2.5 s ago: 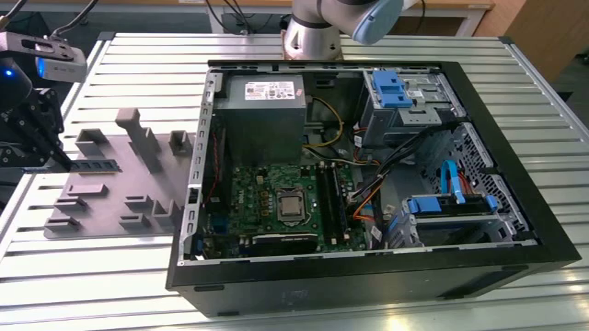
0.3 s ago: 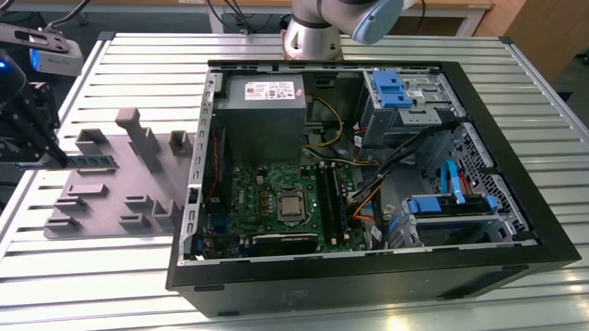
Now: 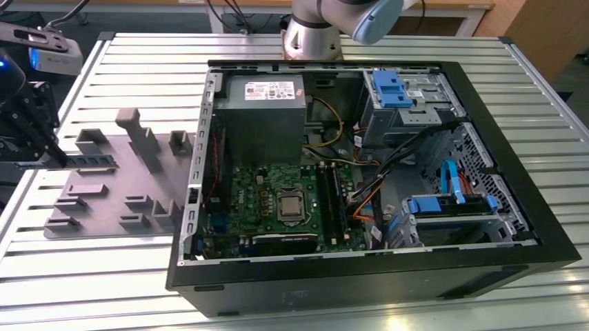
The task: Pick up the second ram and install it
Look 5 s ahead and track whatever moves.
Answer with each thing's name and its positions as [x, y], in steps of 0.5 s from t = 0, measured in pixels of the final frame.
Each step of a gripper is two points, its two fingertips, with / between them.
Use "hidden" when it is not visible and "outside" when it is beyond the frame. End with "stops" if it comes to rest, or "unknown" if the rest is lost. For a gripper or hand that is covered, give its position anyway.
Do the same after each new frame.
blue RAM stick: [66, 162] [66, 161] [65, 161] [64, 160] [63, 159] [62, 157] [54, 149] [46, 142] [38, 134] [29, 125] [19, 116]
gripper: [66, 169]/[65, 171] [66, 168]/[65, 171] [65, 168]/[64, 170] [65, 167]/[64, 170] [64, 167]/[63, 169] [62, 165]/[61, 167] [59, 162]/[58, 164] [51, 154]/[50, 157] [41, 144]/[40, 146] [30, 134]/[29, 136] [19, 123]/[18, 125]

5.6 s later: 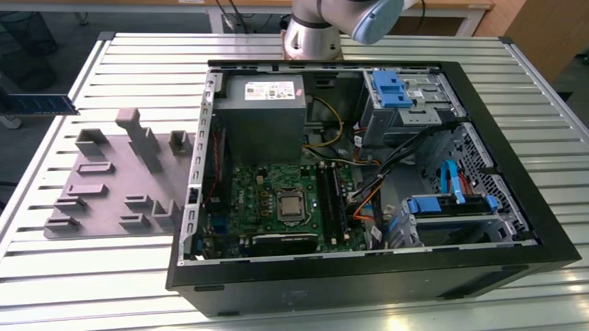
blue RAM stick: [7, 105] [7, 105] [13, 105] [20, 105] [29, 104] [36, 104] [44, 104] [53, 104] [61, 104] [72, 104] [86, 103]
gripper: [14, 118]/[13, 120] [14, 117]/[13, 120] [21, 117]/[19, 120] [28, 117]/[27, 120] [36, 117]/[35, 119] [44, 117]/[42, 119] [51, 117]/[50, 119] [58, 117]/[56, 119] [65, 116]/[64, 119] [75, 116]/[73, 118] [88, 116]/[87, 118]

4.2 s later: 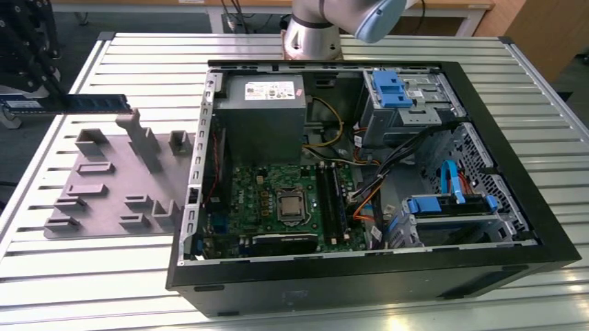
blue RAM stick: [63, 104] [78, 104] [92, 103] [104, 103] [116, 103] [127, 102] [138, 102] [149, 102] [159, 102] [170, 102] [184, 102]
gripper: [68, 116]/[67, 119] [80, 116]/[78, 118] [94, 116]/[93, 118] [107, 115]/[105, 118] [118, 115]/[117, 117] [128, 115]/[127, 117] [138, 115]/[137, 117] [148, 114]/[147, 117] [158, 114]/[157, 116] [169, 114]/[168, 116] [183, 113]/[183, 116]

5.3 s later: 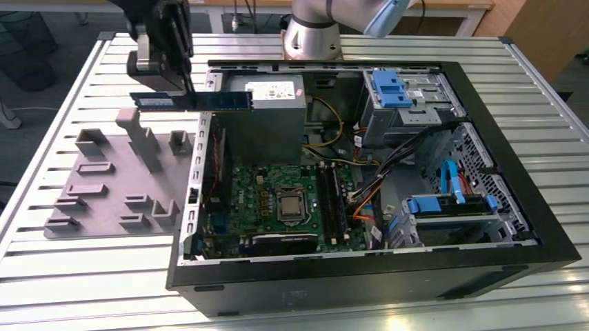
blue RAM stick: [192, 101] [206, 101] [217, 101] [218, 101] [219, 101] [220, 101] [222, 101] [222, 101] stops
gripper: [192, 113]/[192, 115] [205, 113]/[204, 115] [214, 113]/[213, 115] [215, 113]/[214, 115] [216, 112]/[215, 115] [217, 112]/[216, 115] [217, 112]/[217, 115] [218, 112]/[218, 115] stops

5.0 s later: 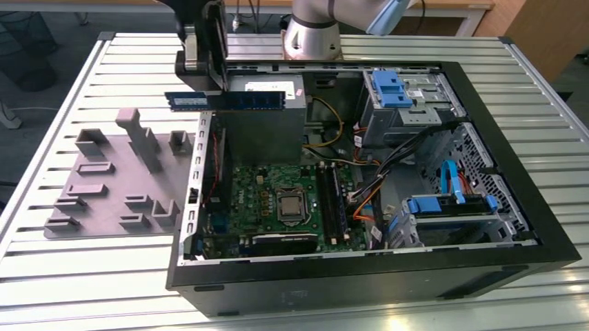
blue RAM stick: [226, 101] [227, 101] [228, 101] [229, 101] [235, 102] [241, 102] [245, 102] [250, 103] [253, 103] [257, 103] [262, 103]
gripper: [222, 112]/[222, 115] [223, 112]/[223, 115] [224, 113]/[223, 115] [225, 113]/[225, 115] [230, 113]/[230, 115] [237, 113]/[237, 116] [244, 114]/[244, 116] [248, 114]/[248, 116] [249, 114]/[248, 116] [252, 114]/[252, 116] [257, 114]/[257, 116]

